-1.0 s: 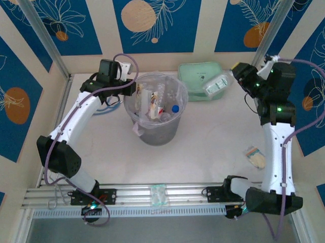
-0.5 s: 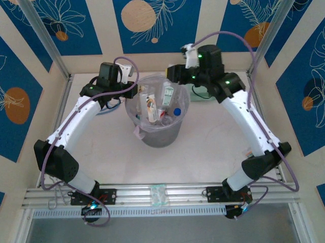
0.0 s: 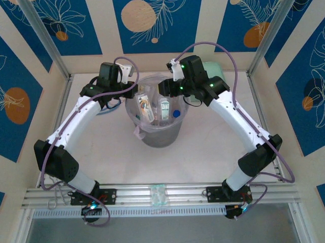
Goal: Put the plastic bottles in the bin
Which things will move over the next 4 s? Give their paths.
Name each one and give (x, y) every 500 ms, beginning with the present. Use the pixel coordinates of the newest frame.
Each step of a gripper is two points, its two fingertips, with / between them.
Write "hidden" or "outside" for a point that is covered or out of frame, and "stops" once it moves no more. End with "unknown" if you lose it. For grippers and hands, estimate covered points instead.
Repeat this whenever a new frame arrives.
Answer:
clear plastic bottle with white label: (165, 108) (163, 108) (162, 107) (170, 107) (177, 107) stops
grey bin with plastic liner: (157, 110) (157, 110) (157, 110) (164, 112) (171, 114) stops
bottle with orange and white label: (145, 107) (145, 107) (145, 107) (154, 107) (162, 108) stops
clear bottle with blue cap: (171, 117) (171, 118) (171, 118) (177, 120) (183, 121) stops
robot's left gripper: (136, 89)/(137, 89) (136, 89)/(138, 89) (136, 89)/(138, 89) (146, 90)/(148, 90) (137, 87)/(154, 92) (87, 98)/(109, 99) (85, 126)/(104, 124) (92, 120)/(110, 119) (94, 116)/(112, 116)
robot's right gripper: (160, 89)/(166, 87) (156, 89)/(162, 89) (160, 83)/(174, 81) (194, 84)/(207, 85) (205, 85)/(222, 91) (213, 100)/(232, 105) (214, 117)/(232, 122) (211, 113)/(228, 115) (209, 113)/(226, 114)

